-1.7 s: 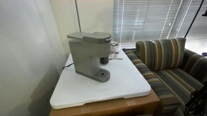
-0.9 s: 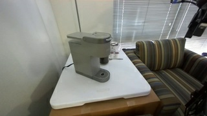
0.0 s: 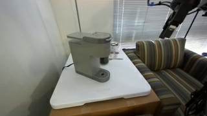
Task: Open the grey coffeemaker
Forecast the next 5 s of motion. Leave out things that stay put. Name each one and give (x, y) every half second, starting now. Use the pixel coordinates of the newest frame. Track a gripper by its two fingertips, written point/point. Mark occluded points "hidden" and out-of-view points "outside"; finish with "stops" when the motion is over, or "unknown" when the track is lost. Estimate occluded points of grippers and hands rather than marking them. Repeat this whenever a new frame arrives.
gripper: (161, 38)/(166, 38) (156, 38)/(161, 38) (138, 36)/(142, 38) (128, 40)/(129, 43) (126, 42)/(127, 45) (121, 45)/(120, 47) (117, 46)/(117, 47) (115, 46)/(115, 46) (112, 44)/(112, 44) stops

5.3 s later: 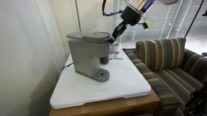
gripper: (111, 43)/(111, 43) (109, 40)/(109, 40) (109, 36)/(109, 36) (110, 37)/(110, 37) (111, 36)/(111, 36) (110, 36)/(110, 36) (109, 35)/(109, 35) (109, 32)/(109, 32) (109, 31)/(109, 31) (109, 30)/(109, 30) (108, 28)/(108, 28)

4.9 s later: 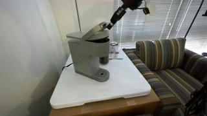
gripper: (108, 29)/(108, 29) (108, 25)/(108, 25) (106, 22)/(106, 23) (105, 20)/(105, 20) (102, 18)/(102, 18) (100, 17)/(100, 17) (98, 16)/(98, 16) (98, 16)/(98, 16) (97, 15)/(97, 15) (95, 14)/(95, 14) (89, 10)/(89, 10)

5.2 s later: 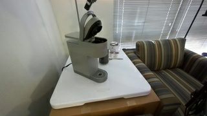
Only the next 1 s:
gripper: (86, 9)/(86, 9) (83, 7)/(83, 7) outside

